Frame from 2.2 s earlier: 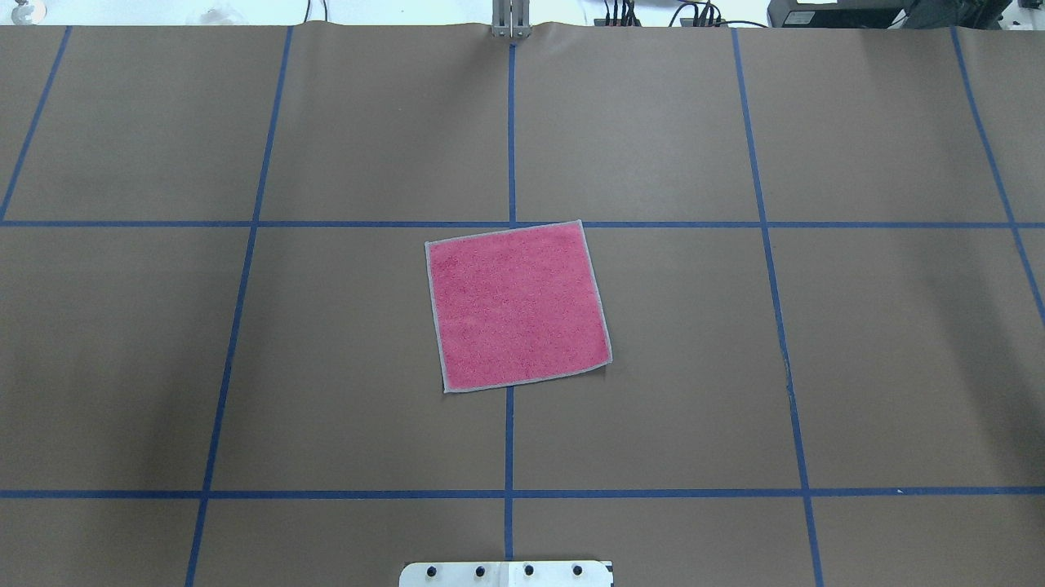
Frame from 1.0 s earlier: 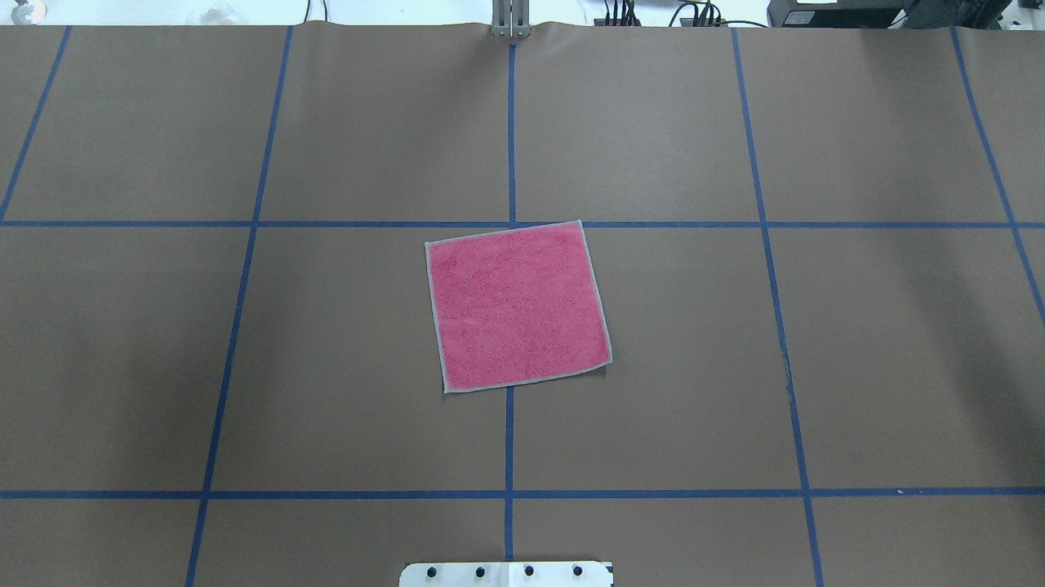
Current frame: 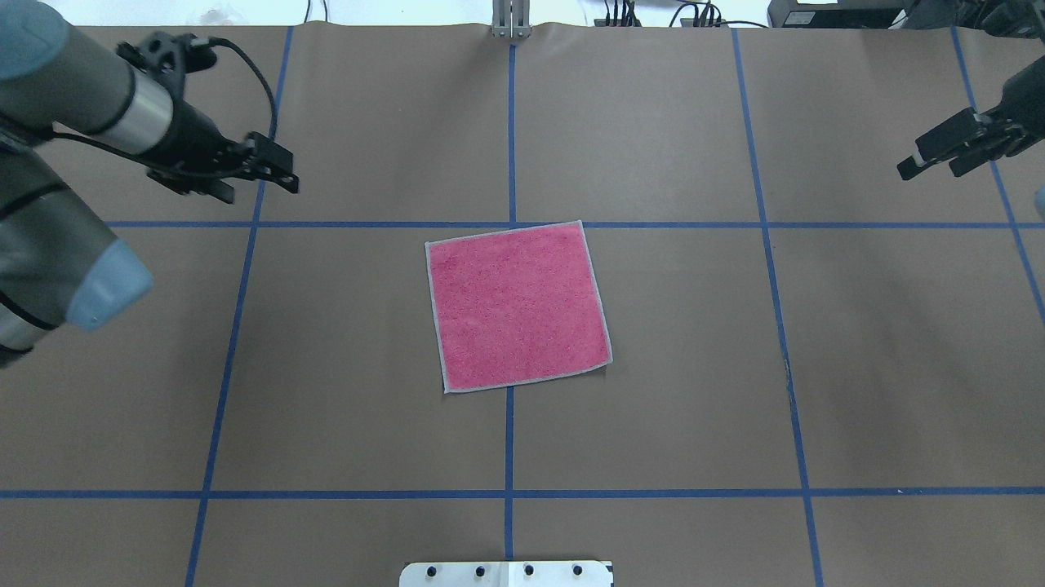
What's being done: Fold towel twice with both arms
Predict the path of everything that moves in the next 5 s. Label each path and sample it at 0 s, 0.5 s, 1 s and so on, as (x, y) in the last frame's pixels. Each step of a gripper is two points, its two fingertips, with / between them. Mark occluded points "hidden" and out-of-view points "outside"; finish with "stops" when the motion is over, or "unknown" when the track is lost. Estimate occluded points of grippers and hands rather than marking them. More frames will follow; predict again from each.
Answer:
robot's left gripper: (228, 194)/(288, 186) (364, 286)/(419, 261) (406, 342)/(461, 316) (418, 373)/(471, 351) (426, 378)/(473, 359) (432, 382)/(472, 366) (437, 384)/(471, 371) (446, 385)/(472, 375) (460, 381)/(471, 377) (467, 378)/(468, 378) (469, 376)/(470, 375)
robot's right gripper: (904, 172)/(954, 169) (796, 187)/(849, 194) (702, 235)/(753, 248) (659, 255)/(711, 268) (648, 268)/(700, 280) (646, 273)/(698, 284) (645, 273)/(697, 285) (646, 274)/(696, 285) (646, 274)/(695, 285) (641, 283)/(691, 293) (602, 309)/(654, 318)

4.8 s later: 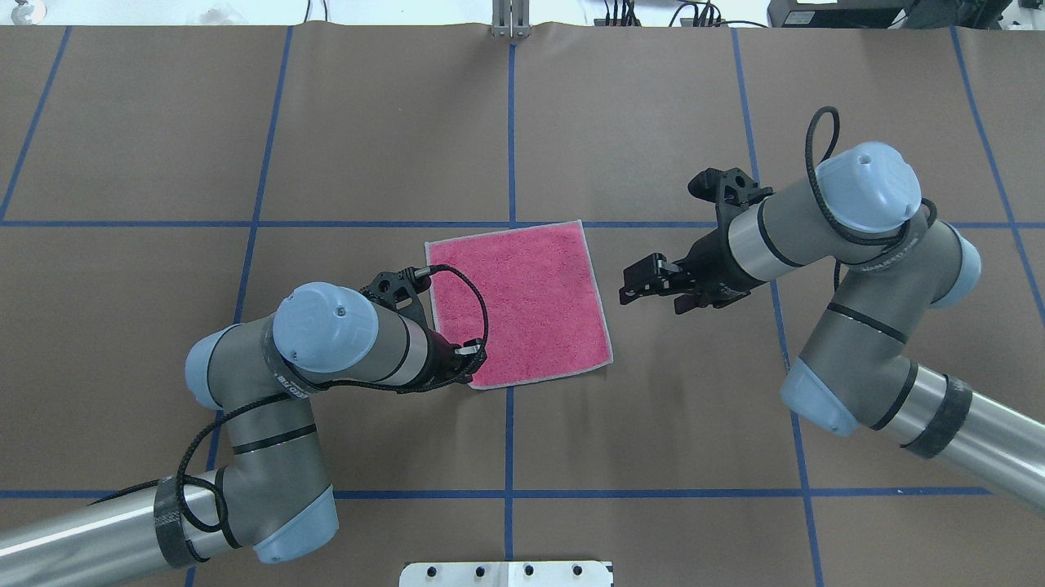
pink and grey towel: (518, 307) (518, 307) (518, 307) (518, 307) (518, 307) (518, 306) (518, 305) (516, 298) (514, 287) (513, 270) (513, 269)
robot's left gripper: (469, 377)/(470, 376) (470, 375)/(471, 375) (470, 374)/(471, 374) (471, 374)/(472, 374) (470, 374)/(471, 374) (470, 374)/(471, 374) (472, 370)/(473, 370) (469, 346)/(470, 346) (452, 311)/(453, 311) (436, 293)/(437, 292) (429, 285)/(430, 285)
robot's right gripper: (624, 298)/(675, 307) (586, 322)/(637, 331) (583, 339)/(628, 346) (585, 347)/(621, 352) (588, 353)/(619, 357) (596, 356)/(612, 358) (602, 356)/(602, 356) (587, 344)/(588, 344) (591, 300)/(591, 300) (589, 271)/(589, 271) (599, 253)/(599, 253)

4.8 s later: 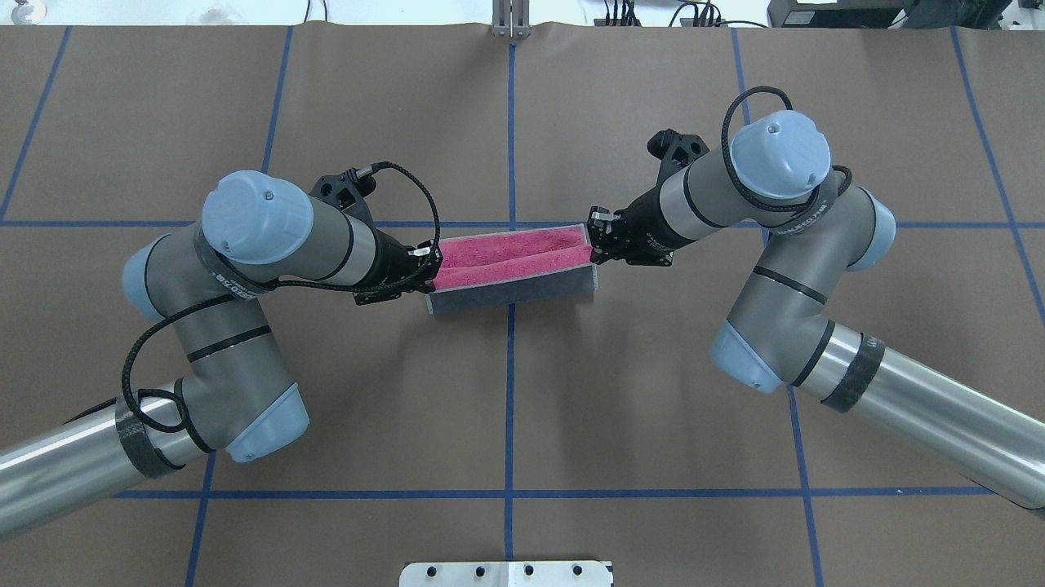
robot's left gripper: (430, 287)/(431, 286) (437, 281)/(438, 280) (436, 270)/(437, 270) (432, 266)/(433, 265) (430, 263)/(431, 263) (433, 262)/(434, 261) (434, 261)/(435, 261) (412, 260)/(443, 241) (408, 262)/(457, 230) (426, 271)/(473, 238) (442, 279)/(489, 247)
robot's right gripper: (595, 258)/(595, 258) (597, 249)/(598, 249) (583, 242)/(583, 242) (584, 242)/(585, 242) (586, 241)/(586, 241) (582, 239)/(583, 239) (579, 238)/(580, 238) (577, 229)/(602, 241) (578, 206)/(628, 232) (617, 188)/(667, 211) (638, 182)/(689, 205)

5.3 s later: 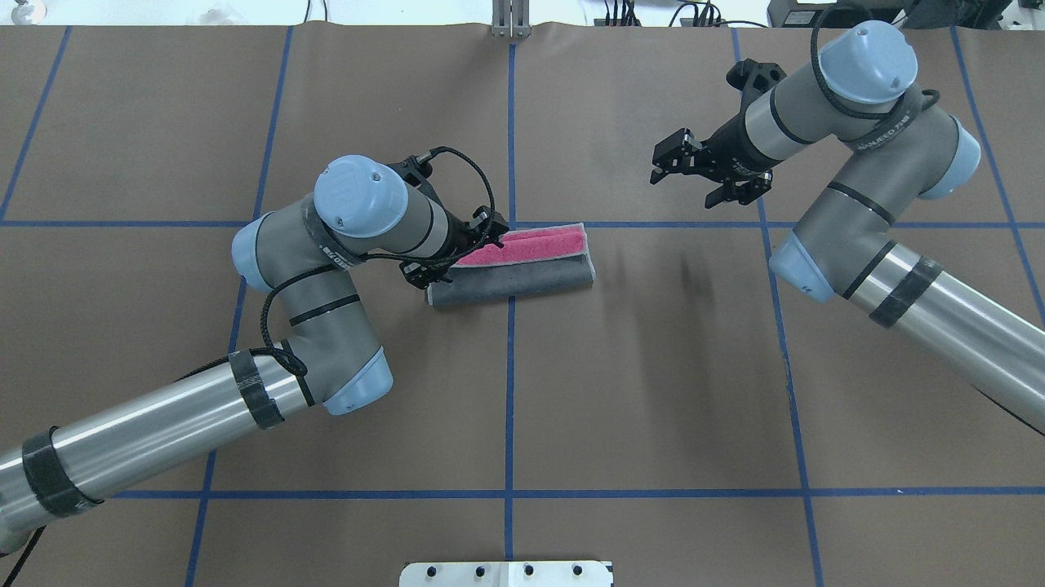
robot's left gripper: (451, 276)/(498, 244) (464, 268)/(511, 236) (475, 254)/(521, 222) (490, 243)/(535, 211) (504, 231)/(549, 199) (500, 213)/(545, 179) (471, 166)/(518, 132) (438, 151)/(485, 118) (422, 150)/(469, 118) stops
robot's right gripper: (653, 180)/(703, 202) (673, 178)/(723, 199) (688, 177)/(738, 198) (692, 177)/(742, 198) (695, 180)/(745, 200) (693, 180)/(743, 200) (636, 203)/(686, 227) (579, 237)/(630, 259) (564, 249)/(614, 268) (563, 261)/(608, 277) (577, 269)/(597, 276)

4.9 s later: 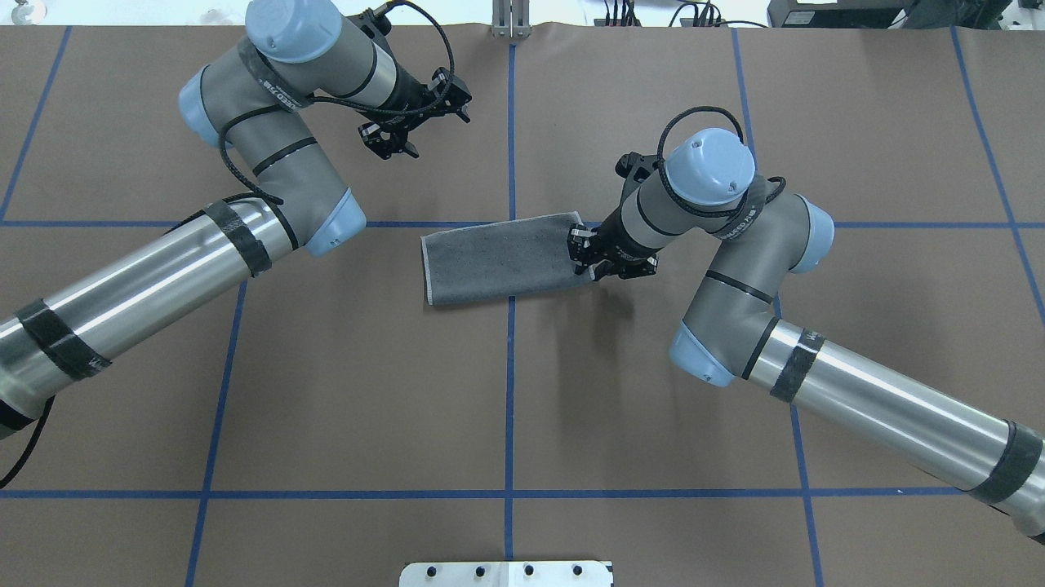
pink and grey towel: (508, 259) (507, 261) (511, 274) (505, 311) (482, 343) (471, 361) stops
robot's left gripper: (418, 153)/(465, 121) (416, 151)/(463, 119) (413, 147)/(460, 114) (412, 146)/(459, 114) (407, 147)/(453, 114) (399, 149)/(445, 117) (394, 147)/(440, 116) (365, 140)/(412, 107) (307, 177)/(353, 141) (325, 277)/(370, 238) (378, 383)/(424, 347)
robot's right gripper: (574, 267)/(601, 277) (587, 271)/(587, 271) (591, 293)/(591, 294) (553, 351)/(553, 351) (479, 401)/(479, 401) (441, 397)/(458, 401) (429, 355)/(488, 375) (517, 276)/(574, 300) (600, 204)/(653, 226) (625, 183)/(678, 203) (627, 181)/(679, 201)

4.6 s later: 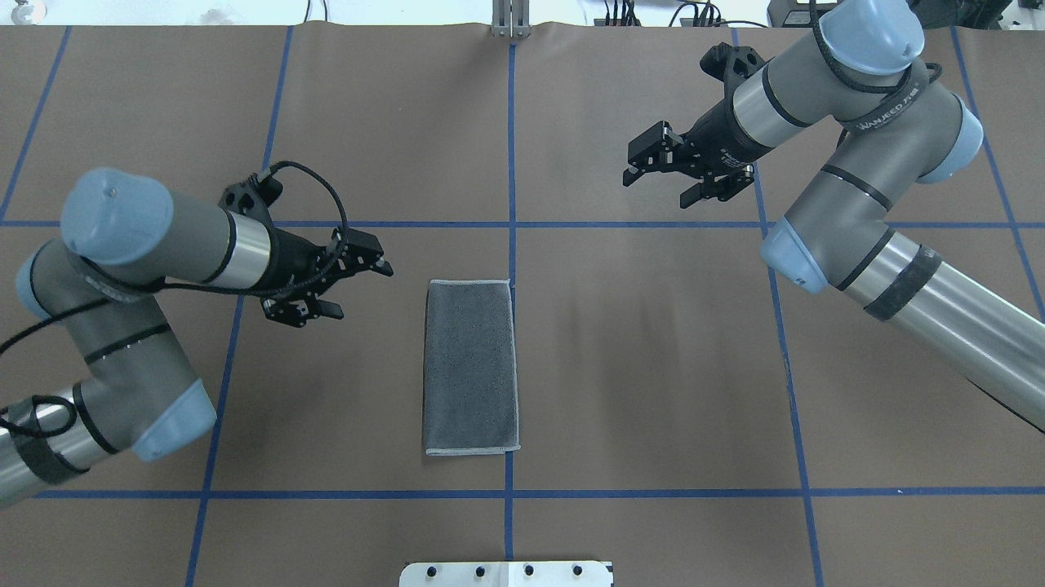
robot's left gripper: (344, 311)/(390, 273) (387, 404)/(434, 369) (404, 444)/(452, 411) (415, 467)/(464, 435) (427, 467)/(467, 441) (438, 463)/(470, 443) (439, 457)/(467, 438) (433, 443)/(460, 425) (421, 442)/(453, 421) (411, 447)/(443, 425) (410, 446)/(443, 425)

